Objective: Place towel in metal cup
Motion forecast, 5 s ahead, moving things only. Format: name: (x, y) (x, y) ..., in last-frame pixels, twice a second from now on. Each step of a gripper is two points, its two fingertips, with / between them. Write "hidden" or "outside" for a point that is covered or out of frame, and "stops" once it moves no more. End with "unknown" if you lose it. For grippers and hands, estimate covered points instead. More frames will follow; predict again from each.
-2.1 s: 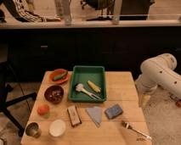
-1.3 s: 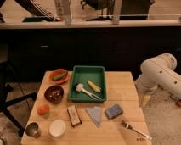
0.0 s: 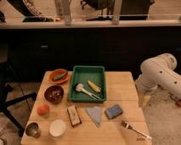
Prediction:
robot's right gripper: (140, 105)/(135, 85) (140, 106)/(133, 86) (131, 110)/(119, 90) (122, 114)/(106, 96) (119, 115)/(102, 99) (117, 116)/(100, 100) (107, 118)/(89, 105) (104, 119)/(87, 106) (103, 120)/(86, 108) (101, 120)/(84, 110) (101, 121)/(84, 111)

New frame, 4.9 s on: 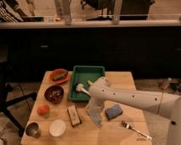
grey-blue towel: (95, 115) (95, 115) (95, 115) (95, 115) (94, 115) (94, 115) (92, 112) (91, 112) (84, 112) (76, 112) (75, 112)
robot's right gripper: (101, 121)/(84, 111) (101, 121)/(84, 111) (100, 121)/(83, 111) (99, 121)/(82, 111) (99, 121)/(83, 112) (94, 119)/(87, 116) (91, 117)/(90, 116) (90, 116)/(89, 115) (85, 116)/(84, 116) (77, 116)/(76, 116) (77, 116)/(76, 116)

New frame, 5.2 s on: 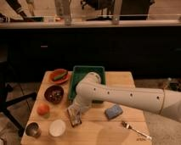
grey-blue towel: (75, 112) (65, 110) (54, 109) (43, 113) (33, 116) (31, 118) (28, 120) (27, 121) (26, 122) (25, 123) (26, 124)
robot's right gripper: (77, 116)/(76, 116) (66, 114)/(65, 114) (55, 112)/(53, 112) (42, 117)/(41, 117) (35, 123)/(33, 123) (30, 125)/(28, 125) (28, 127)/(26, 127) (26, 128)/(25, 128) (25, 129)/(24, 129) (26, 130)/(24, 130) (27, 130)/(26, 130)

